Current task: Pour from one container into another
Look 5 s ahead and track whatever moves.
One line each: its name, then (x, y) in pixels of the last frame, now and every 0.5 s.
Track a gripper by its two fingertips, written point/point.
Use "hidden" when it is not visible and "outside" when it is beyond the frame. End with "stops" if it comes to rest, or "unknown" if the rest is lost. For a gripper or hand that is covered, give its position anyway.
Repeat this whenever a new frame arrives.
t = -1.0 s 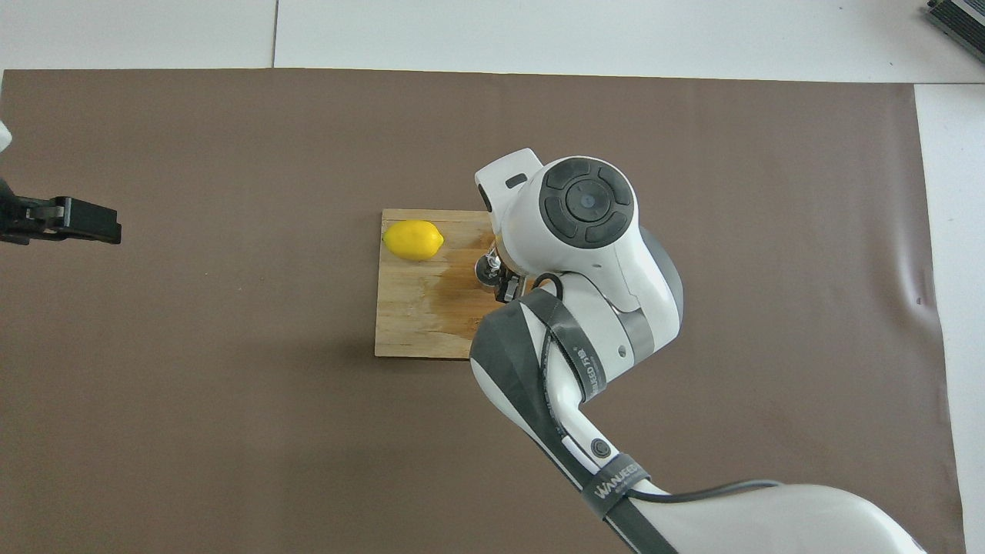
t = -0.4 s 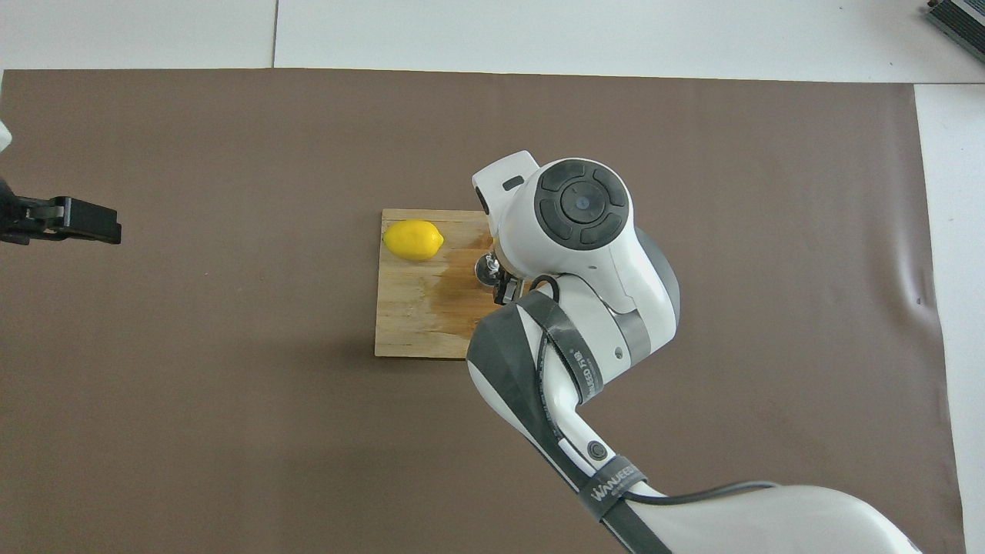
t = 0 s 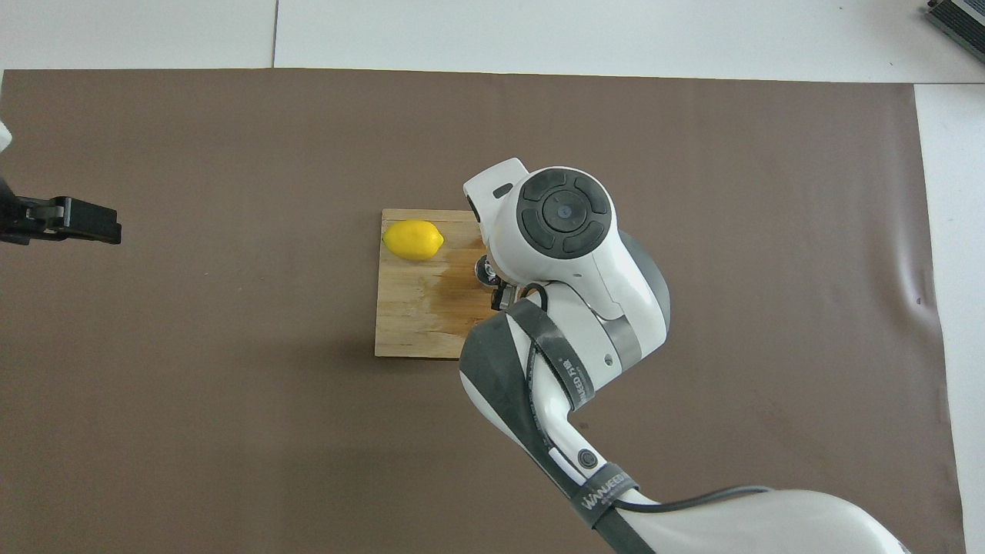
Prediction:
small clear glass: hidden hidden (503, 243) (594, 207) (768, 203) (840, 237) (811, 244) (779, 249) (758, 256) stops
robot's right gripper: (515, 245)/(507, 275) (516, 246)/(507, 276) (521, 232)/(508, 261) (590, 186)/(579, 216) (782, 186)/(774, 216) (842, 222)/(837, 249) (786, 229)/(783, 253) (763, 229)/(760, 253) (752, 240)/(750, 264) stops

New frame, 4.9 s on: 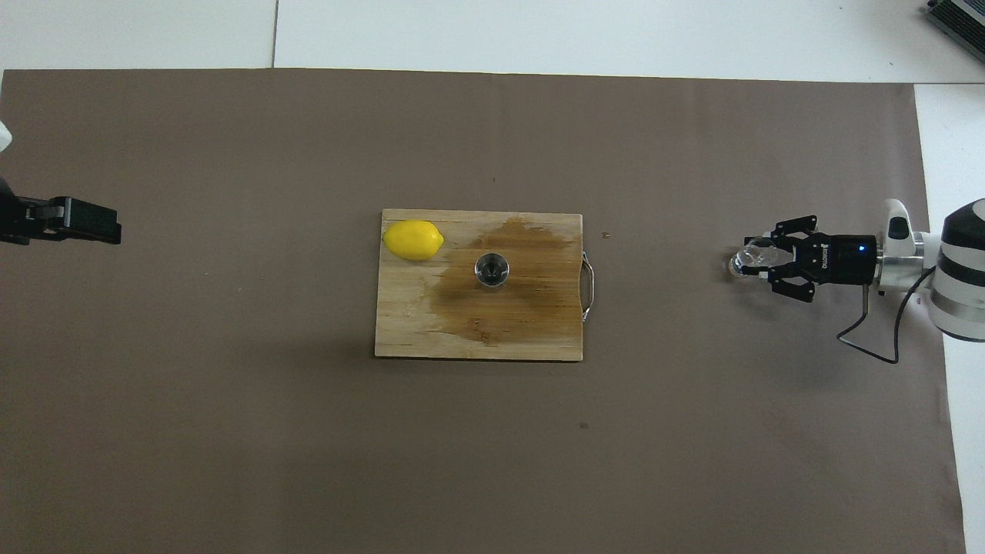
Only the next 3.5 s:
robot's right gripper: (747, 239)/(745, 267) (755, 214)/(750, 263) (791, 182)/(781, 229) (836, 181)/(807, 198) (877, 198)/(816, 197) (950, 221)/(870, 211) outside/(903, 231) (978, 258)/(893, 247)

